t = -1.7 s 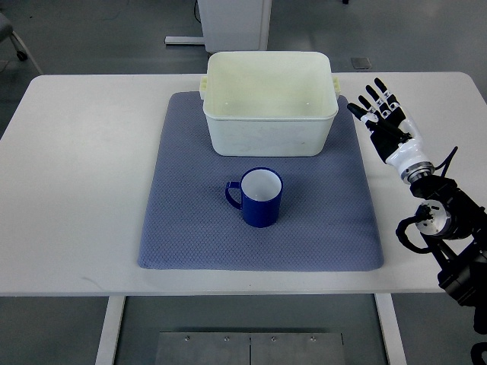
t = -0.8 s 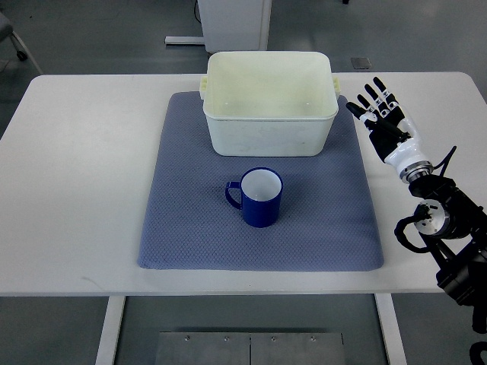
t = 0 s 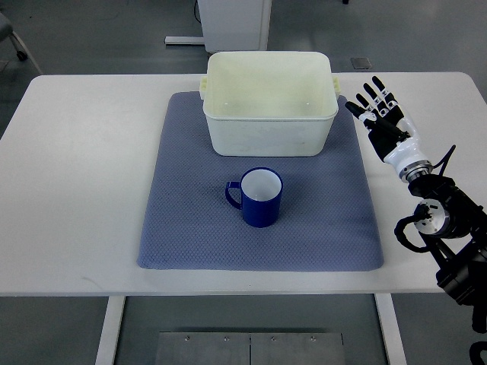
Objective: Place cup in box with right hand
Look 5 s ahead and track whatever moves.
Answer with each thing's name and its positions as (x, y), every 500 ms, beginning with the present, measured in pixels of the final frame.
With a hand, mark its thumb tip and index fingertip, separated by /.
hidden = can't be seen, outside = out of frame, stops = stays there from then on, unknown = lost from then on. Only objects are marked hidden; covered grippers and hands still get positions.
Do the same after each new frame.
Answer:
black and white robot hand: (346, 103)/(374, 77) (348, 103)/(376, 76) (357, 107)/(385, 74) (375, 121)/(401, 78) (379, 153)/(395, 102) (362, 167)/(370, 112) (346, 171)/(353, 115) (330, 173)/(337, 118) (319, 177)/(325, 123) (316, 179)/(321, 126) (309, 179)/(315, 124)

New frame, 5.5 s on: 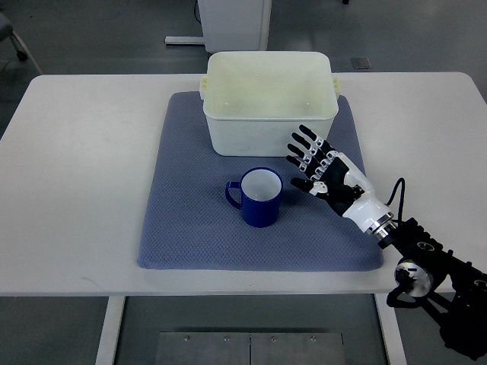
blue mug: (259, 197) (259, 197) (259, 197) (259, 197) (255, 198) (252, 199) (254, 195) (273, 183) (324, 164) (372, 136) (370, 94)
black and white robot hand: (291, 181)/(300, 125) (267, 187)/(280, 130) (258, 192)/(273, 134) (251, 201)/(265, 141) (243, 204)/(259, 146) (235, 207)/(253, 150) (239, 200)/(249, 155) (257, 183)/(264, 149) (308, 164)/(316, 130) (355, 134)/(365, 100) (352, 92)/(363, 55)

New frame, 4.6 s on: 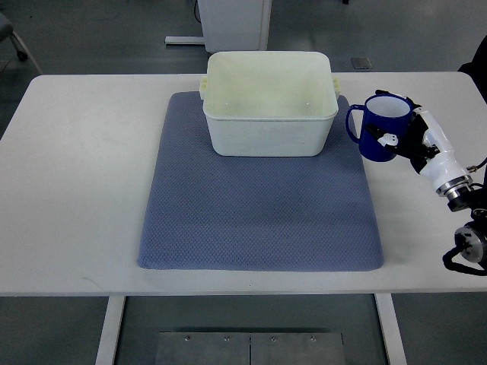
blue mug: (383, 128) (365, 84) (340, 53) (294, 66) (278, 73) (278, 72) (270, 88) (255, 113) (263, 115) (274, 113) (274, 113)
black and white robot hand: (366, 126)/(376, 91) (347, 81)/(359, 44) (320, 50)/(333, 11) (273, 63)/(287, 26) (257, 70)/(272, 35) (256, 67)/(272, 34) (256, 69)/(277, 30) (255, 74)/(282, 26) (294, 73)/(327, 30) (340, 71)/(377, 36) (353, 90)/(389, 62)

